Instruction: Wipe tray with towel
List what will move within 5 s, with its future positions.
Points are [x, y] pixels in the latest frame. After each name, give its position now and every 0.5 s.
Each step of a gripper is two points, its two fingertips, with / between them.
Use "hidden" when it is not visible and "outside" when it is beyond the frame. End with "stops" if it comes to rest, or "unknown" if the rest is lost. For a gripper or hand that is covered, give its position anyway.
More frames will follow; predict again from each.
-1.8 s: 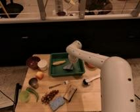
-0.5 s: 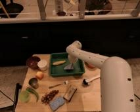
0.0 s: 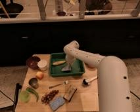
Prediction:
grey towel: [67, 69] [67, 71] [70, 69] [67, 69] [66, 71] [69, 69] [68, 69] [66, 70] [67, 70] stops
robot's right gripper: [70, 64]/[69, 64] [70, 66]/[69, 66] [74, 64]/[73, 64] [70, 64]/[69, 64] [69, 67]/[68, 67] [74, 65]/[73, 65] [72, 64]/[71, 64] [69, 67]/[68, 67] [73, 67]/[72, 67] [74, 64]/[73, 64] [70, 65]/[69, 65]

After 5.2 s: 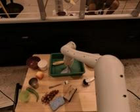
grey towel: [66, 71] [71, 71] [71, 68] [67, 70] [68, 72] [69, 71] [70, 70] [71, 69] stops
robot's right gripper: [69, 66]/[68, 66] [74, 67]/[73, 67] [75, 64]/[74, 64] [70, 65]/[69, 65] [70, 69]/[70, 69] [76, 66]/[75, 66] [74, 65]/[74, 65] stops

